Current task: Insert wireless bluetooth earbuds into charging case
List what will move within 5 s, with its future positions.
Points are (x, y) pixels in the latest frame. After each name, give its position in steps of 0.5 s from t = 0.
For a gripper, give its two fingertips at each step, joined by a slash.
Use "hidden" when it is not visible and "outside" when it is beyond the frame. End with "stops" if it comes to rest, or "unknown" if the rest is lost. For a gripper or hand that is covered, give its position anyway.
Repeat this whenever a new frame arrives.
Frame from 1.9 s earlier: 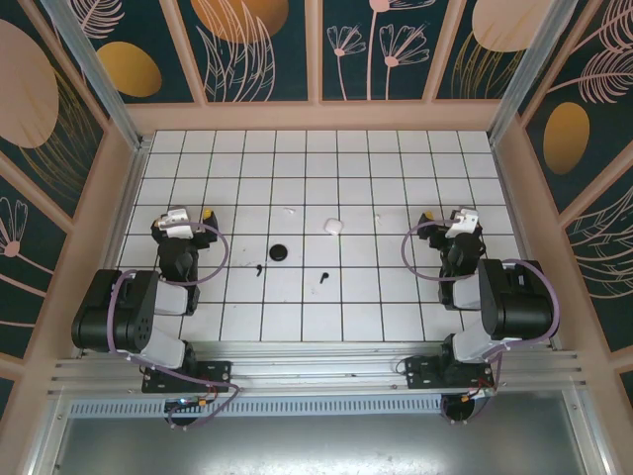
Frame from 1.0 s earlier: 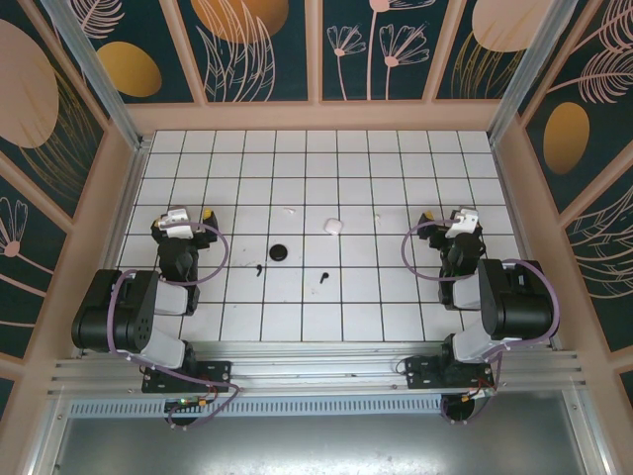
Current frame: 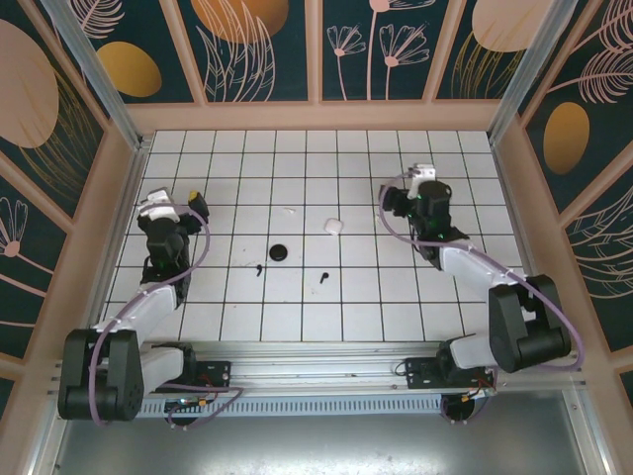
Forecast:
black round charging case: (278, 252) (278, 252) (278, 252) (278, 252) (280, 251) hidden hidden hidden (278, 178) stops
robot's left gripper: (155, 206)/(190, 193) (177, 229)/(207, 212) (191, 238)/(220, 223) (193, 239)/(222, 225) (194, 239)/(223, 225) (197, 237)/(225, 224) (220, 217)/(245, 216) (254, 199)/(274, 209) (263, 181)/(277, 188) (273, 172)/(280, 177) (276, 173)/(279, 175)
robot's right gripper: (388, 186)/(416, 184) (283, 227)/(310, 222) (267, 244)/(291, 236) (270, 251)/(289, 242) (269, 255)/(290, 244) (274, 254)/(290, 247) (276, 197)/(292, 197) (271, 172)/(286, 176) (270, 167)/(284, 172) (269, 170)/(283, 176) (270, 167)/(292, 175)

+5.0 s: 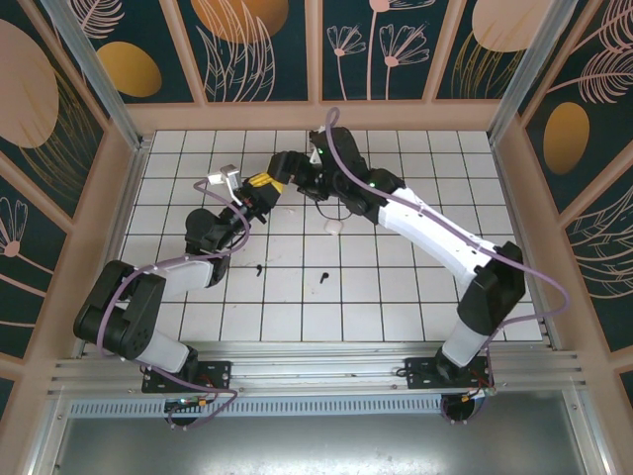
black round charging case: (279, 175) (285, 162) (285, 162) (287, 164) (289, 166) (291, 167) (295, 171) (298, 174) (301, 176) stops
robot's left gripper: (276, 173)/(279, 175) (281, 162)/(282, 164) (280, 161)/(279, 163) (286, 166)/(286, 168) (287, 167)/(287, 173) (287, 169)/(287, 171) (293, 173)/(293, 175) (294, 174)/(294, 176) (295, 171)/(296, 173) (301, 180)/(301, 182) (280, 171)/(286, 176)
robot's right gripper: (271, 167)/(292, 175) (322, 141)/(331, 141) (305, 160)/(310, 155) (289, 168)/(291, 165) (291, 169)/(292, 168) (292, 166)/(295, 164) (298, 161)/(299, 160) (300, 161)/(301, 160) (298, 160)/(299, 158) (298, 174)/(299, 172) (299, 172)/(302, 172)

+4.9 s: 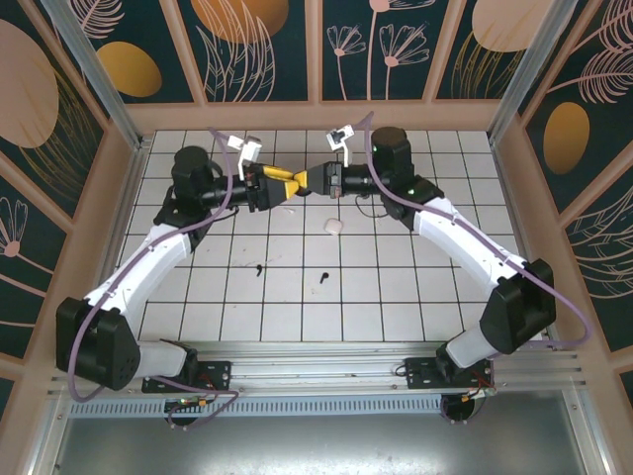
black round charging case: (302, 185) (297, 153) (297, 153) (297, 153) (305, 168) (300, 201) (300, 208) (298, 214) (297, 219) (294, 201) (289, 177)
robot's left gripper: (291, 175)/(296, 182) (279, 162)/(280, 163) (286, 152)/(285, 153) (291, 152)/(292, 153) (298, 166)/(300, 168) (294, 197)/(295, 201) (296, 204)/(296, 208) (296, 211)/(296, 214) (295, 216)/(295, 219) (286, 187)/(290, 208) (268, 176)/(277, 188)
robot's right gripper: (298, 177)/(300, 176) (297, 145)/(299, 146) (293, 145)/(294, 146) (294, 146)/(298, 147) (336, 138)/(350, 127) (305, 208)/(314, 193) (305, 212)/(314, 195) (300, 219)/(307, 199) (300, 217)/(302, 213) (301, 206)/(302, 204) (304, 172)/(305, 170)

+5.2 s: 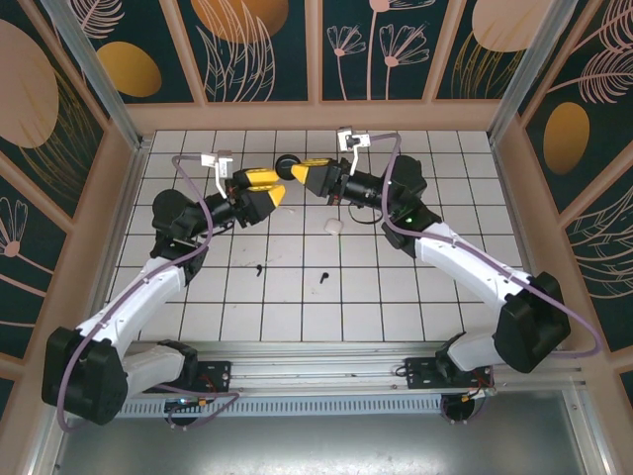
black round charging case: (288, 167) (284, 166) (282, 165) (286, 168) (281, 197) (282, 209) (281, 218) (272, 221) (263, 224) (256, 232) (253, 237)
robot's left gripper: (278, 173)/(282, 185) (278, 167)/(279, 176) (278, 166)/(279, 171) (281, 171)/(282, 172) (275, 198)/(276, 200) (276, 214)/(277, 217) (275, 221)/(277, 224) (269, 221)/(270, 224) (256, 229)/(258, 232) (249, 237)/(251, 240) (245, 242)/(247, 245)
robot's right gripper: (296, 167)/(297, 165) (293, 165)/(294, 163) (290, 166)/(291, 165) (287, 171)/(291, 166) (284, 191)/(290, 177) (284, 216)/(289, 201) (290, 194)/(298, 182) (310, 177)/(321, 174) (273, 240)/(282, 241) (258, 251)/(268, 252) (257, 260)/(265, 261)

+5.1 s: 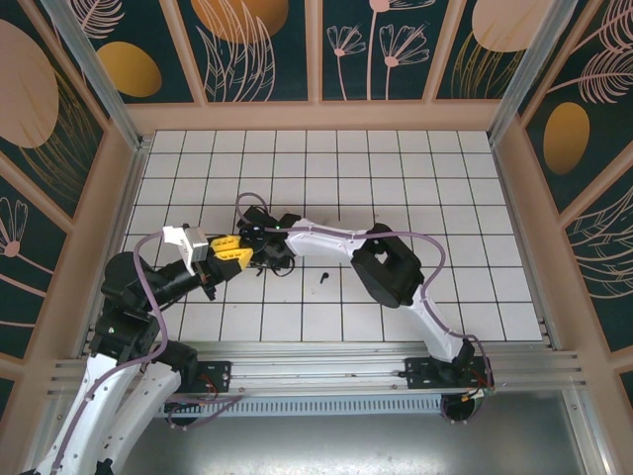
black round charging case: (252, 237) (251, 241) (251, 244) (253, 243) (258, 239) (263, 235) (268, 226) (270, 219) stops
robot's left gripper: (245, 243)/(247, 246) (245, 246)/(247, 250) (243, 249)/(245, 253) (243, 251)/(245, 254) (252, 245)/(254, 247) (257, 241)/(259, 243) (263, 231)/(264, 233) (265, 223)/(267, 225) stops
robot's right gripper: (257, 261)/(266, 262) (255, 263)/(265, 263) (254, 265)/(260, 265) (260, 262)/(262, 262) (287, 244)/(288, 243) (308, 209)/(308, 209) (301, 181)/(301, 181) (280, 181)/(280, 181) (272, 192)/(272, 192) (266, 196)/(266, 196) (265, 201)/(265, 201)

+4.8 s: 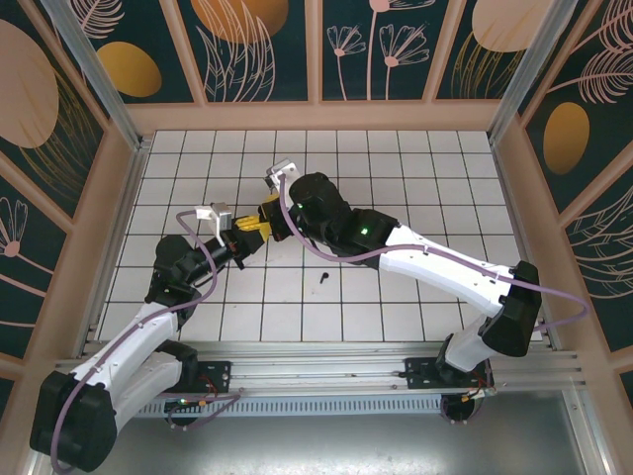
black round charging case: (270, 217) (270, 217) (270, 216) (270, 215) (270, 214) hidden (267, 219) (264, 230) (264, 240) stops
black earbud: hidden hidden hidden hidden hidden hidden (272, 222) (269, 233) (269, 243) stops
robot's left gripper: (265, 219)/(267, 221) (265, 219)/(267, 221) (265, 219)/(267, 221) (264, 217)/(266, 218) (264, 213)/(266, 215) (264, 211)/(266, 213) (264, 212)/(266, 215) (258, 241)/(260, 243) (259, 246)/(261, 248) stops
robot's right gripper: (265, 201)/(266, 201) (265, 202)/(266, 202) (265, 204)/(265, 204) (264, 208)/(265, 207) (251, 208)/(265, 199) (242, 195)/(262, 185) (287, 189)/(302, 186) (337, 237)/(345, 239) (326, 268)/(331, 269) (319, 267)/(330, 271) (320, 271)/(332, 275)

